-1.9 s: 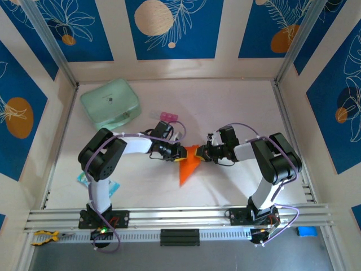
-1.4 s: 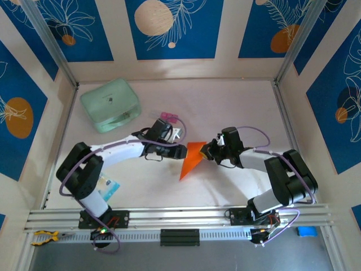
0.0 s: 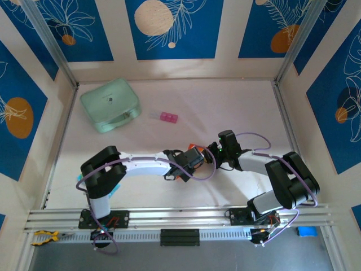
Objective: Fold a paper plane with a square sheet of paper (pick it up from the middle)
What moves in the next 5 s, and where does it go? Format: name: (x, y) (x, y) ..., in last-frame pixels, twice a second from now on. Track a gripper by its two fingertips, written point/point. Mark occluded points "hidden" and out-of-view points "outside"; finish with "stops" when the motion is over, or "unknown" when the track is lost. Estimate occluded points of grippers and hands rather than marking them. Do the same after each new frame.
robot's left gripper: (184, 167)/(189, 172) (184, 167)/(188, 171) (184, 166)/(189, 170) (185, 166)/(188, 169) (186, 168)/(187, 168) (187, 170)/(187, 170) (187, 170)/(188, 170) (187, 174)/(187, 174) (188, 172)/(188, 172) (189, 174)/(190, 174) (190, 174)/(191, 174)
robot's right gripper: (201, 155)/(202, 155) (201, 155)/(202, 155) (201, 155)/(202, 155) (202, 155)/(202, 155) (202, 155)/(203, 155) (212, 152)/(215, 157) (215, 155)/(218, 160) (213, 157)/(216, 160) (207, 161)/(209, 163) (199, 164)/(201, 165) (194, 162)/(195, 163)

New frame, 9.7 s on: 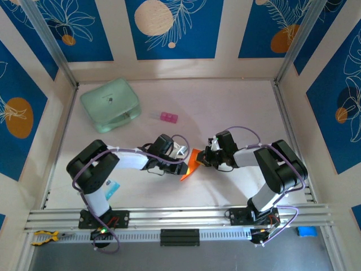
robot's left gripper: (188, 172)/(188, 172) (187, 176)/(187, 176) (185, 179)/(186, 179) (184, 180)/(185, 180) (183, 182)/(184, 182) (182, 183)/(183, 184) (182, 184)/(183, 184) (180, 186)/(180, 186) (174, 181)/(177, 181) (185, 169)/(186, 169) (192, 170)/(193, 170)

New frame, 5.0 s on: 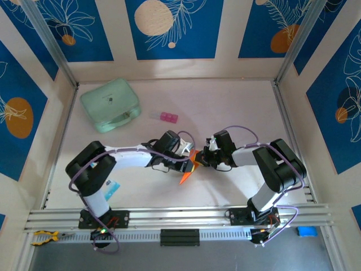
robot's left gripper: (192, 170)/(194, 170) (191, 177)/(193, 177) (187, 180)/(188, 181) (181, 187)/(181, 187) (178, 182)/(178, 183) (193, 171)/(194, 171) (191, 173)/(191, 173) stops
robot's right gripper: (195, 160)/(196, 160) (196, 160)/(196, 160) (196, 160)/(196, 160) (196, 160)/(196, 160) (196, 160)/(196, 160) (196, 160)/(196, 160) (197, 161)/(197, 161) (204, 153)/(204, 153) (194, 166)/(194, 166) (196, 164)/(196, 164) (205, 156)/(205, 157)

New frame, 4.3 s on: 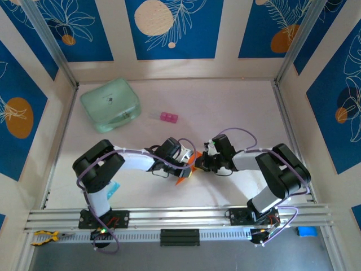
robot's left gripper: (189, 174)/(190, 174) (189, 174)/(190, 174) (189, 174)/(189, 174) (189, 174)/(189, 174) (190, 173)/(190, 173) (195, 171)/(196, 171) (191, 172)/(192, 172) (186, 177)/(186, 178) (184, 179)/(184, 179) stops
robot's right gripper: (195, 165)/(195, 165) (200, 160)/(201, 160) (208, 154)/(208, 154) (203, 151)/(204, 152) (203, 159)/(203, 159) (203, 159)/(203, 159) (203, 159)/(203, 159) (203, 159)/(203, 159) (203, 157)/(204, 157) (191, 166)/(191, 166) (189, 171)/(189, 171)

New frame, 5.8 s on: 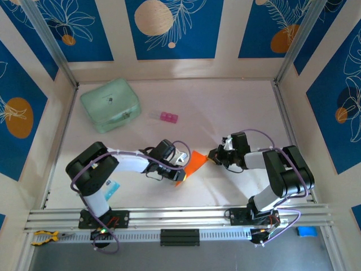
orange paper plane: (192, 164) (192, 164) (192, 163) (191, 162) (191, 162) (191, 162) (192, 162) (192, 162) (192, 162) (192, 163) (185, 154)
robot's left gripper: (184, 178)/(184, 178) (184, 178)/(184, 178) (184, 171)/(186, 171) (178, 166)/(182, 167) (180, 169)/(184, 170) (180, 171)/(183, 171) (179, 168)/(183, 169) (180, 171)/(184, 171) (183, 173)/(186, 173) (186, 174)/(188, 174) (185, 168)/(186, 168)
robot's right gripper: (208, 156)/(208, 157) (212, 151)/(213, 152) (206, 167)/(208, 168) (202, 170)/(204, 172) (198, 170)/(201, 172) (196, 171)/(199, 172) stops

